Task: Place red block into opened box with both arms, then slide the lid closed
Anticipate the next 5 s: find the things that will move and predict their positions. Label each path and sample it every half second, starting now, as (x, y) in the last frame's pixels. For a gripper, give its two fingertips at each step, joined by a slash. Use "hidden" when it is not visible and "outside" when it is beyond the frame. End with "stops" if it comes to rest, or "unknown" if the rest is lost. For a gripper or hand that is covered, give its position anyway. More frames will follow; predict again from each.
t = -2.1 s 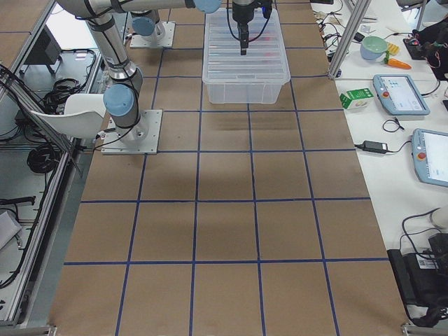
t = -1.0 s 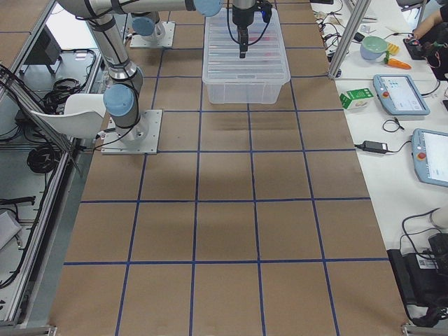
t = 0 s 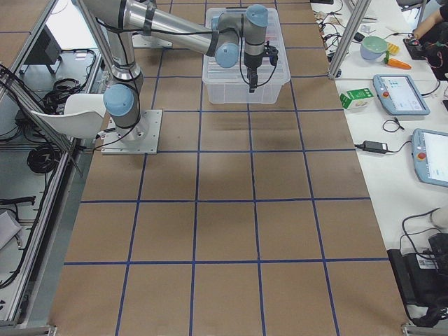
clear plastic box lid: (245, 43) (245, 50) (246, 56) (246, 61) (246, 66) (246, 70) stops
robot's left gripper: outside outside outside outside/(242, 4) (243, 6)/(243, 13) (244, 14)/(244, 21) (243, 19)/(243, 23) (245, 15)/(245, 17) outside outside outside/(242, 2)
robot's right gripper: (250, 78)/(252, 92) (251, 85)/(254, 99) (253, 95)/(257, 110) (254, 102)/(258, 117) (253, 108)/(259, 123) (253, 114)/(260, 130) (253, 117)/(259, 133) (254, 115)/(261, 131) (254, 92)/(260, 110) (239, 70)/(243, 87) (243, 56)/(245, 72)

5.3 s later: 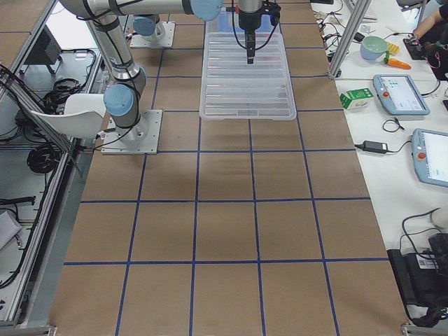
robot's left gripper: (240, 9)/(241, 12) (239, 24)/(239, 27) (239, 32)/(240, 35) (240, 37)/(240, 40) (239, 40)/(240, 43) (239, 42)/(239, 45) (238, 43)/(239, 46) (239, 41)/(239, 46) (242, 33)/(243, 40) (246, 16)/(248, 25) (243, 1)/(244, 10)
robot's right gripper: (249, 49)/(250, 63) (253, 44)/(255, 58) (254, 43)/(255, 58) (253, 44)/(255, 58) (253, 43)/(255, 58) (253, 43)/(255, 58) (253, 43)/(255, 58) (253, 44)/(254, 58) (253, 45)/(254, 60) (252, 53)/(255, 68) (249, 76)/(255, 92)

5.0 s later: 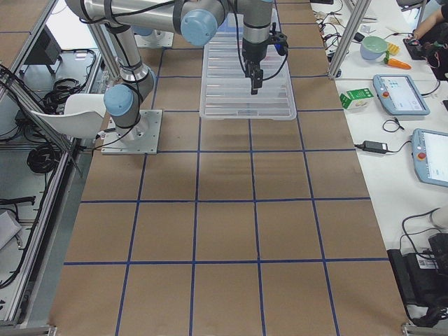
clear plastic box lid: (246, 74) (246, 74) (246, 74) (246, 70) (246, 62) (246, 55) (245, 49) (245, 45) stops
robot's left gripper: (242, 1)/(244, 10) outside outside stops
robot's right gripper: (249, 77)/(254, 93) (246, 109)/(251, 127) (246, 125)/(250, 143) (245, 124)/(248, 141) (247, 113)/(249, 130) (249, 100)/(250, 115) (249, 89)/(250, 103) (249, 85)/(250, 99) (256, 80)/(258, 94) (252, 57)/(254, 71) (246, 41)/(247, 56)

